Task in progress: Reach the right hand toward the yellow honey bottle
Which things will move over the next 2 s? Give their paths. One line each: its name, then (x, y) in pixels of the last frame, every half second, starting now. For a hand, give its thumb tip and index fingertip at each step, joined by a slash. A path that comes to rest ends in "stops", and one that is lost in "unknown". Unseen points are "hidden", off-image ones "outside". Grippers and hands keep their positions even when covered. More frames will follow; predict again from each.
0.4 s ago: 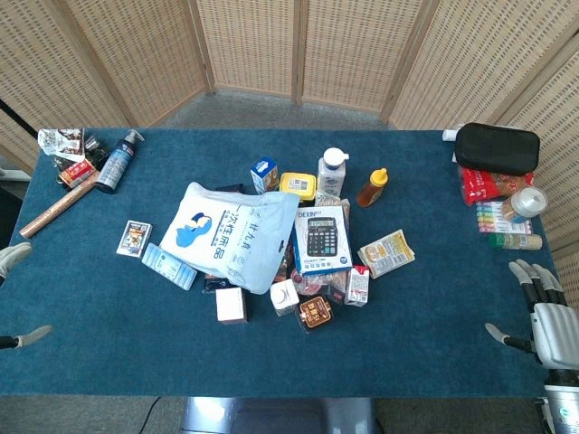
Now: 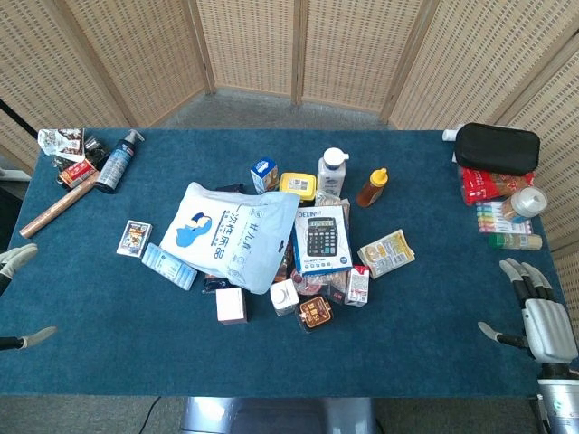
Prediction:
left robot hand: (57, 329)/(37, 249) (60, 328)/(42, 248) (58, 320)/(41, 242) (56, 316)/(38, 239) (58, 314)/(41, 239)
right robot hand: (479, 323)/(500, 262) (440, 274)/(456, 216) (404, 222)/(423, 172) (377, 209)/(396, 160) (370, 195)/(394, 149)

